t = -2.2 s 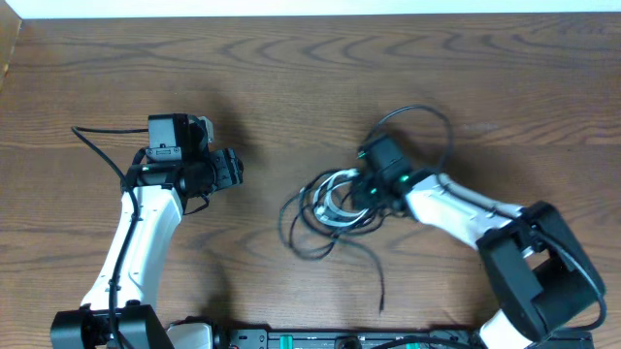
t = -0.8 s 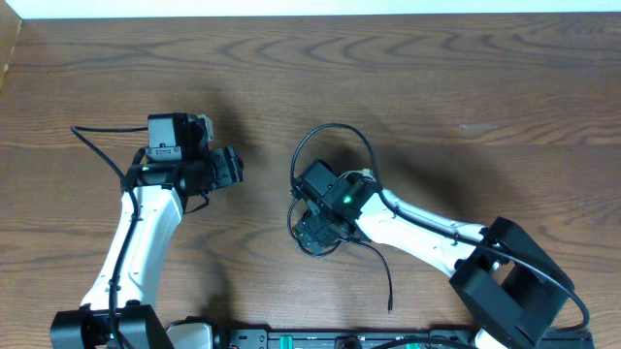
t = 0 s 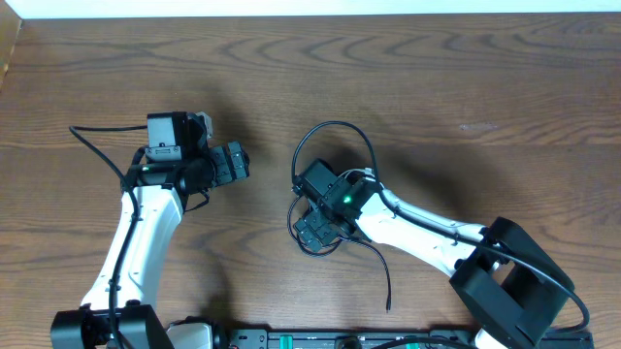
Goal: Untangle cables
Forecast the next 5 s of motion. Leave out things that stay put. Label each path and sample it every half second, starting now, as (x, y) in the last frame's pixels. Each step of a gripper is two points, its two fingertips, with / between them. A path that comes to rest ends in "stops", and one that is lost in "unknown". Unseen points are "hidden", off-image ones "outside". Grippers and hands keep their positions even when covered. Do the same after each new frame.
black cable: (340, 216) (340, 216) (340, 216) (340, 216) (340, 216) (340, 216) (340, 216) (340, 216) (340, 215) (336, 206) (335, 202)
white cable: (352, 197) (352, 197) (352, 197) (352, 197) (352, 197) (352, 197) (352, 197) (352, 197) (354, 193) (349, 183) (351, 176)
robot's right gripper: (305, 232)/(339, 205) (305, 232)/(339, 205) (297, 229)/(332, 202) (293, 192)/(310, 181) (328, 223)/(349, 209) (341, 196)/(356, 190) (362, 176)/(380, 173) (368, 181)/(382, 179) (373, 179)/(381, 178) (378, 177)/(378, 177) (378, 167)/(378, 167)

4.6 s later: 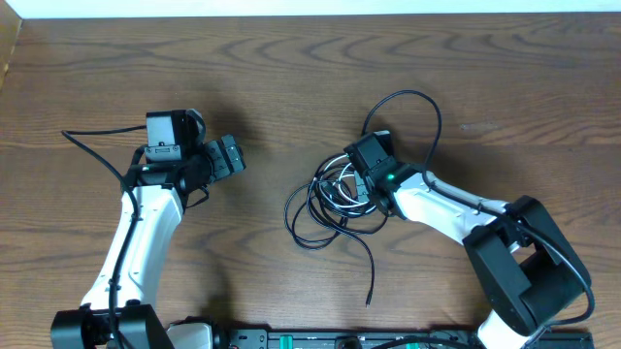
black cable: (335, 205) (335, 202) (343, 200) (349, 197) (352, 200) stops
white cable: (348, 181) (352, 175) (362, 172) (366, 169) (377, 173) (386, 178) (383, 179) stops
robot's right gripper: (378, 177)/(378, 177) (377, 163)/(377, 163) (380, 155)/(380, 155) (378, 151)/(378, 151) (415, 172)/(415, 172) (422, 172)/(434, 174) (402, 178)/(421, 180) (384, 190)/(391, 193) (380, 193)/(389, 199) (385, 190)/(385, 190) (391, 190)/(403, 196)

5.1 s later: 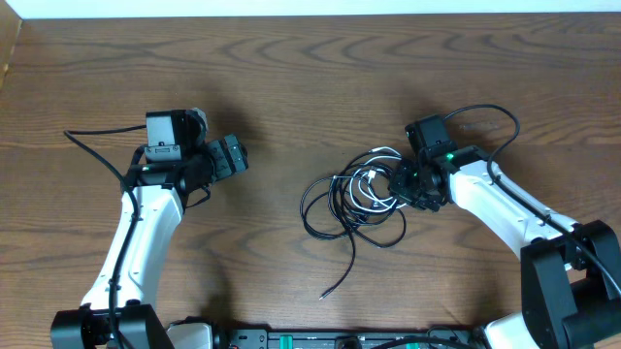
black cable: (354, 204) (354, 204) (354, 204) (354, 204) (354, 204) (353, 207) (353, 207) (355, 209) (367, 214) (375, 209) (381, 205)
white cable: (379, 180) (377, 179) (376, 179) (375, 178) (374, 178) (376, 178) (377, 180) (381, 180) (396, 174) (417, 187) (433, 197)
robot's left gripper: (204, 165)/(244, 150) (204, 165)/(244, 150) (204, 165)/(244, 150) (204, 165)/(244, 150) (204, 165)/(244, 150) (219, 165)/(256, 151) (282, 178)/(321, 184) (295, 185)/(330, 193) stops
robot's right gripper: (392, 191)/(402, 196) (378, 201)/(385, 204) (380, 202)/(387, 206) (384, 189)/(384, 189) (383, 176)/(383, 176) (389, 166)/(389, 166) (392, 174)/(392, 174) (388, 173)/(388, 173) (421, 127)/(421, 127) (490, 119)/(490, 119) outside

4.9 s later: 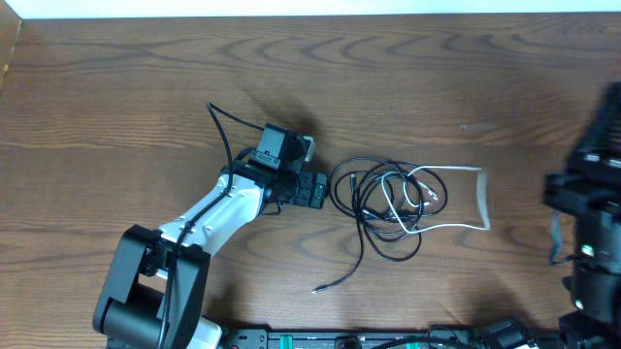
white cable: (435, 198) (427, 195) (423, 194) (422, 196) (422, 197) (422, 197) (422, 198) (422, 198) (419, 198) (417, 198) (426, 200)
robot's right gripper: outside (511, 123)/(529, 123) (437, 173)/(462, 174) (391, 184)/(413, 184) (369, 194)/(386, 193) (368, 197)/(384, 196) (372, 200)/(372, 200) (374, 200)/(374, 200) (375, 202)/(375, 202) (379, 194)/(379, 194) (399, 181)/(399, 181)

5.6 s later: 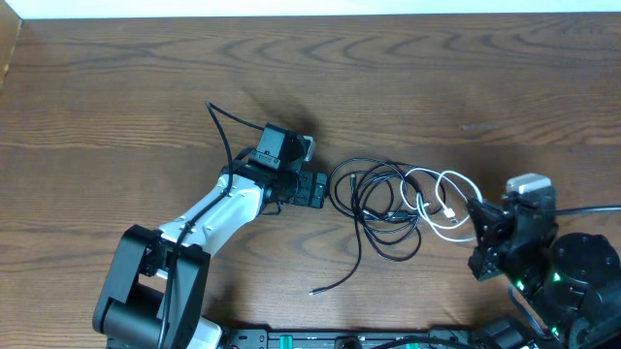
white cable: (441, 203) (451, 206) (456, 207) (462, 208) (488, 206) (508, 198) (499, 194) (485, 193) (471, 197) (458, 198) (453, 197)
robot's right gripper: (469, 201)/(469, 201) (493, 205)/(493, 205) (494, 206)/(494, 206) (504, 209)/(504, 209) (573, 215)/(573, 215) (619, 218)/(619, 218) (593, 214)/(593, 214) (579, 202)/(579, 202) (563, 193)/(581, 237) (542, 163)/(573, 197) (460, 135)/(470, 142)

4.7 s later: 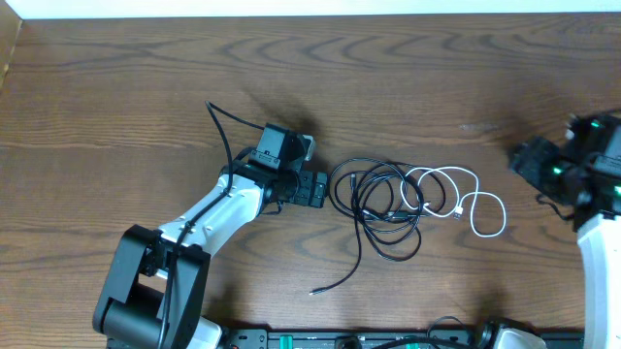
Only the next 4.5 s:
white cable: (453, 197) (453, 197) (453, 197) (452, 197) (445, 190) (435, 177) (431, 161) (447, 181) (437, 172) (434, 169)
robot's left gripper: (291, 183)/(327, 191) (291, 183)/(327, 191) (291, 183)/(327, 191) (291, 183)/(327, 191) (291, 183)/(327, 191) (291, 183)/(327, 191) (291, 183)/(327, 191) (291, 184)/(327, 192) (291, 184)/(327, 192) (297, 163)/(333, 173)
robot's right gripper: (506, 147)/(529, 163) (434, 137)/(445, 146) (414, 155)/(421, 166) (407, 160)/(413, 170) (399, 169)/(399, 169) (398, 141)/(398, 141) (414, 137)/(414, 137) (466, 176)/(472, 177) (457, 180)/(508, 195) (441, 177)/(487, 192)

